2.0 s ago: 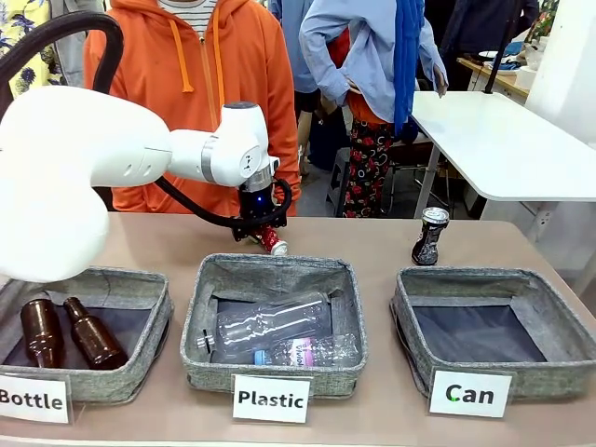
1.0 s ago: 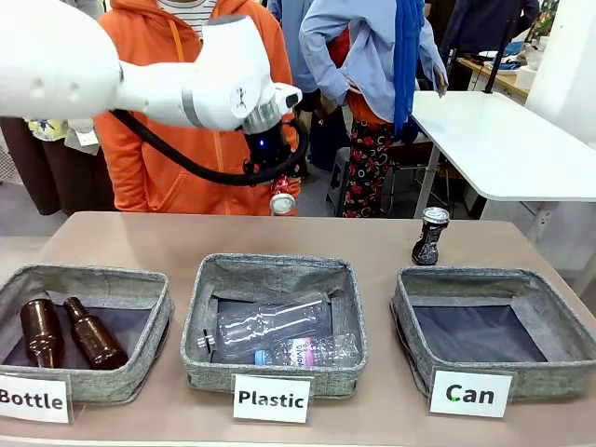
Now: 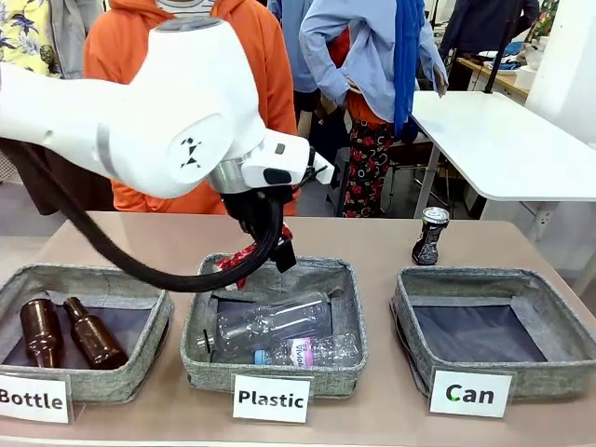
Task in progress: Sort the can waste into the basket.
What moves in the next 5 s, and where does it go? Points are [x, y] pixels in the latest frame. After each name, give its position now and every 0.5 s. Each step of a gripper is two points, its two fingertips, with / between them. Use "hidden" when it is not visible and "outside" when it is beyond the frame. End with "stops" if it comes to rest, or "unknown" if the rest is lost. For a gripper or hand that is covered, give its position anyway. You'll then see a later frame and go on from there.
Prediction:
crushed red can: [253, 257] [282, 247] [414, 242] [476, 248] [481, 256] [470, 287] [451, 329] stops
robot's left gripper: [277, 261]/[277, 260] [299, 259]/[298, 259] [462, 252]/[462, 252] [503, 272]/[504, 272] [507, 280]/[505, 245] [506, 279]/[505, 246] [508, 274]/[505, 240] [459, 207]/[442, 189] [330, 154]/[307, 168] [167, 187]/[156, 223] [95, 178]/[94, 220]
robot's right gripper: outside outside outside outside outside outside outside outside [497, 231]/[485, 175] [432, 238]/[430, 177] [433, 242]/[431, 182]

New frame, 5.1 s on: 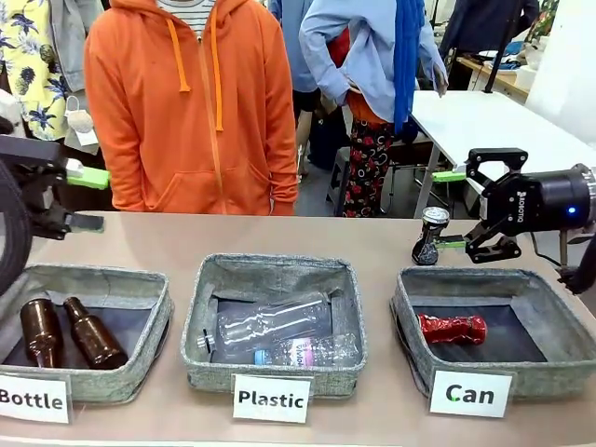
robot's right gripper: [433, 242]/[431, 182] [433, 242]/[431, 182] [451, 238]/[445, 187] [529, 234]/[519, 215] [525, 233]/[516, 214] [506, 224]/[505, 218] [473, 230]/[484, 249] [452, 227]/[457, 246] [435, 231]/[438, 250] [420, 234]/[421, 252] [410, 238]/[410, 240]

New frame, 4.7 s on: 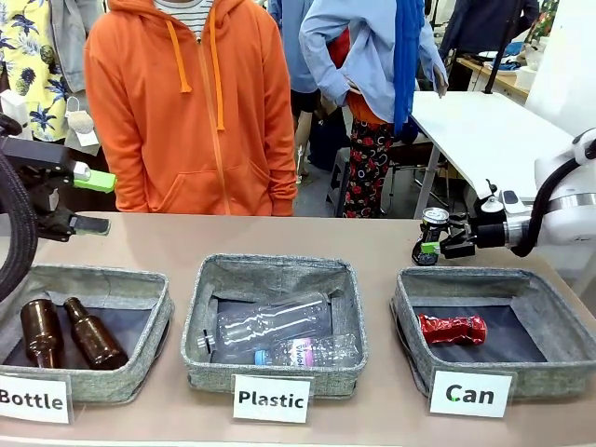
crushed red can: [452, 330] [452, 330] [452, 330] [452, 330] [452, 330] [452, 330] [452, 330] [443, 319] [441, 316] [451, 327] [452, 327]
crushed black can: [430, 237] [430, 237] [439, 234] [464, 243] [490, 252] [515, 262] [514, 269] [498, 308] [486, 345] stops
robot's right gripper: [416, 232]/[417, 249] [412, 233]/[413, 244] [412, 235]/[412, 238] [426, 212]/[426, 212] [458, 243]/[458, 243] [487, 289]/[487, 289] [485, 282]/[499, 297] [485, 283]/[498, 298] [486, 282]/[503, 300] [441, 246]/[451, 244] [408, 201]/[421, 171]

